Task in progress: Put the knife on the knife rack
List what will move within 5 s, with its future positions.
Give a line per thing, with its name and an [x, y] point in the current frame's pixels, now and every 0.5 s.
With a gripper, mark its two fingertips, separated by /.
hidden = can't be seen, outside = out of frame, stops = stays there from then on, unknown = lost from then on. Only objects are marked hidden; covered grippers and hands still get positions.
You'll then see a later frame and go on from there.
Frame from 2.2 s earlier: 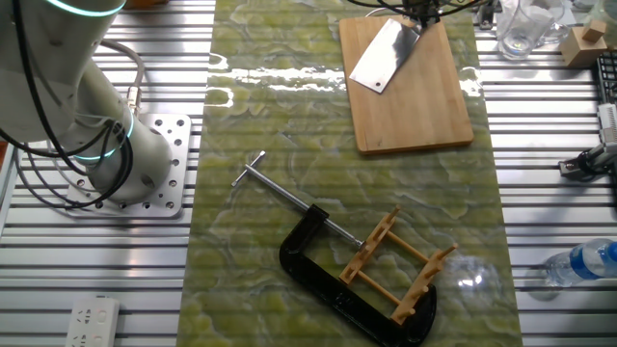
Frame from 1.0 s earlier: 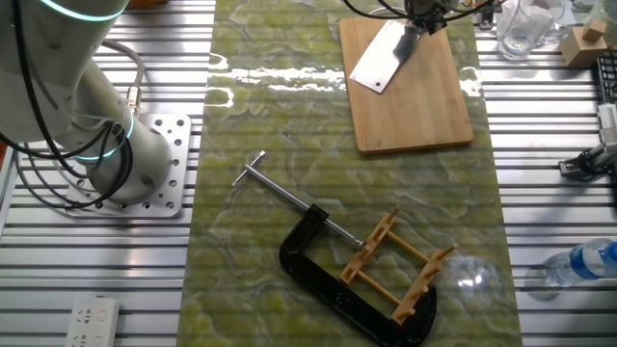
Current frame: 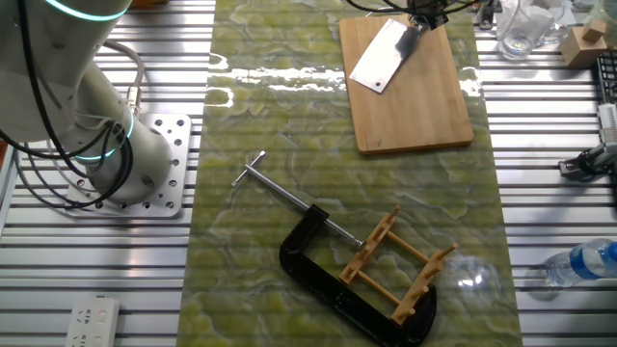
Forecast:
steel cleaver knife: [392, 49] [393, 51] [395, 52] [395, 54] [395, 55] [396, 55] [397, 55] [398, 57] stops
gripper: [408, 22]/[408, 22] [410, 27]/[410, 27] [411, 32]/[411, 32] [412, 36]/[412, 36] [414, 34]/[414, 34] [416, 33]/[416, 33] [417, 36]/[417, 36] [417, 41]/[417, 41] [417, 42]/[417, 42] [420, 38]/[420, 38] [420, 45]/[420, 45]

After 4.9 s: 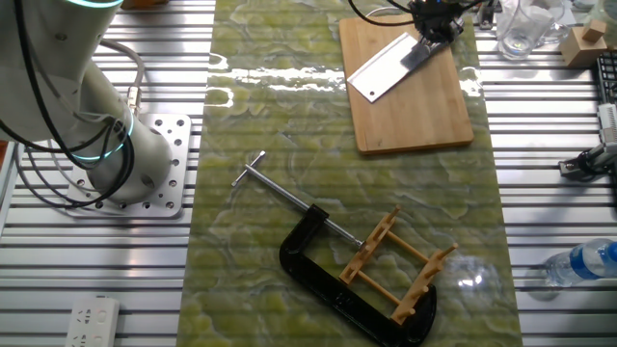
steel cleaver knife: [400, 61] [400, 66] [399, 70] [399, 71] [399, 72] [399, 72] [398, 74] [394, 81] [389, 85] [386, 88] [382, 92]
gripper: [420, 45]/[420, 45] [420, 50]/[420, 50] [420, 55]/[420, 55] [420, 58]/[420, 58] [422, 55]/[422, 55] [422, 58]/[422, 58] [420, 62]/[420, 62] [414, 67]/[414, 67] [410, 70]/[410, 70] [406, 73]/[406, 73] [402, 76]/[402, 76]

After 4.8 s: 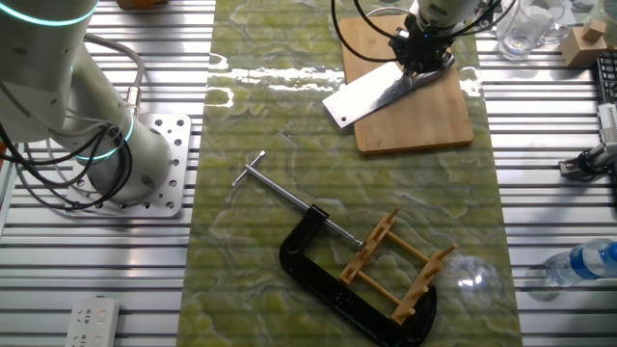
steel cleaver knife: [384, 90] [380, 93] [377, 96] [375, 97] [375, 97] [375, 97] [374, 97] [373, 98] [371, 100] stops
gripper: [404, 75]/[404, 75] [399, 77]/[399, 77] [396, 78]/[396, 78] [391, 79]/[391, 79] [390, 78]/[390, 78] [397, 75]/[397, 75] [391, 77]/[391, 77] [389, 78]/[389, 78] [384, 80]/[384, 80] stops

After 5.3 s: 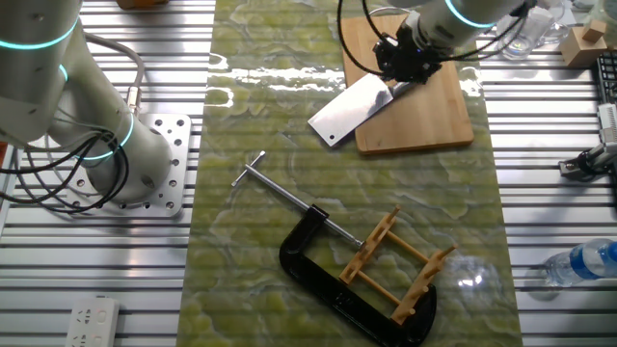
gripper: [381, 79]/[381, 79] [376, 85]/[376, 85] [376, 85]/[376, 85] [375, 83]/[375, 83] [377, 70]/[377, 70] [376, 70]/[376, 70] [376, 74]/[376, 74] [367, 103]/[367, 103] [361, 117]/[361, 117] stops

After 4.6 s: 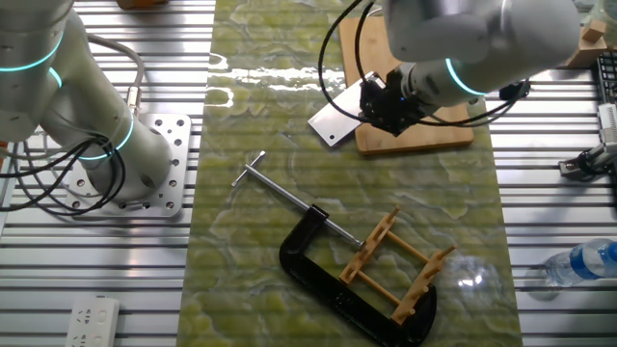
gripper: [361, 118]/[361, 118] [361, 119]/[361, 119] [354, 132]/[357, 137] [346, 131]/[355, 146] [339, 134]/[344, 144] [336, 132]/[342, 146] [334, 129]/[342, 145] [334, 129]/[342, 145] [333, 126]/[340, 142] [332, 123]/[339, 139] [332, 122]/[337, 133]

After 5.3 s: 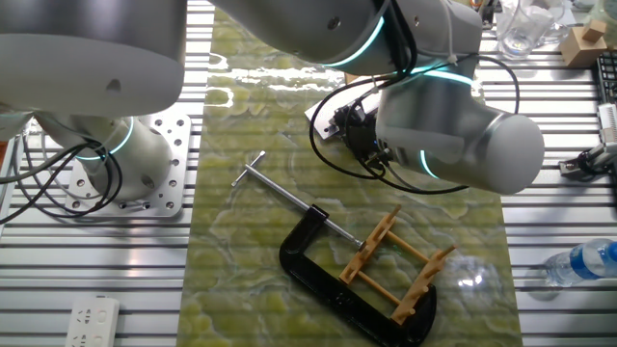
steel cleaver knife: [366, 99] [366, 99] [367, 98] [367, 96] [369, 93] [370, 91] [371, 89] [372, 88] [372, 86] [373, 82] [374, 79]
gripper: [332, 122]/[335, 130] [332, 121]/[336, 130] [332, 120]/[335, 129] [334, 120]/[335, 124] [334, 117]/[335, 121] [334, 114]/[335, 117] [335, 109]/[336, 112] [336, 103]/[336, 104] [336, 100]/[336, 101] [337, 97]/[338, 98] [338, 94]/[339, 95]

